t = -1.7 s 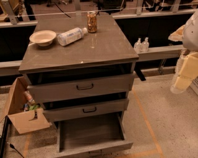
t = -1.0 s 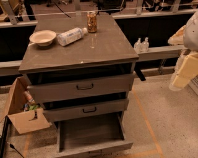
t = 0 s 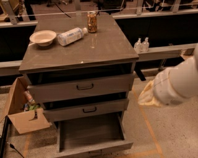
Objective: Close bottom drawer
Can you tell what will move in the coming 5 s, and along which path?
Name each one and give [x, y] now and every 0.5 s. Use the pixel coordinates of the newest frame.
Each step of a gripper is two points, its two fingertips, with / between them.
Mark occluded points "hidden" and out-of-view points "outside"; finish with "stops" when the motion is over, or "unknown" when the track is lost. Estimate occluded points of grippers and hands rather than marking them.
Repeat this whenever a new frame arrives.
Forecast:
robot gripper with yellow fingers: [140, 105]/[139, 102] [125, 123]/[123, 119] [119, 130]/[117, 126] [117, 133]/[116, 129] [116, 136]/[114, 133] [114, 139]/[113, 135] [116, 140]/[115, 136] [118, 140]/[117, 137] [119, 142]/[117, 139] [120, 144]/[119, 141] [121, 146]/[120, 143]

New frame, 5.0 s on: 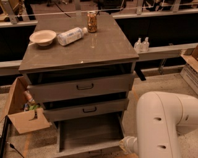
gray drawer with black handle: [92, 135] [92, 135] [92, 135] [92, 135] [91, 134] [91, 132] [90, 129] [90, 125] [89, 122] [89, 119] [88, 118]
robot gripper with yellow fingers: [121, 146]/[120, 143] [121, 148]/[120, 145] [121, 150]/[119, 147] [120, 152]/[118, 149] [119, 150]/[118, 147] [118, 147]/[117, 144] [117, 142]/[116, 139] [116, 137]/[114, 134] [114, 131]/[113, 129] [114, 128]/[113, 125] [115, 125]/[113, 123]

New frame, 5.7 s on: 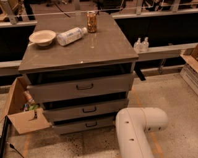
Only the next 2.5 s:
robot gripper with yellow fingers: [115, 124]/[114, 122] [119, 125]/[118, 123] [125, 127]/[124, 124] [132, 128]/[131, 124] [138, 128]/[137, 124] [142, 127]/[140, 123]

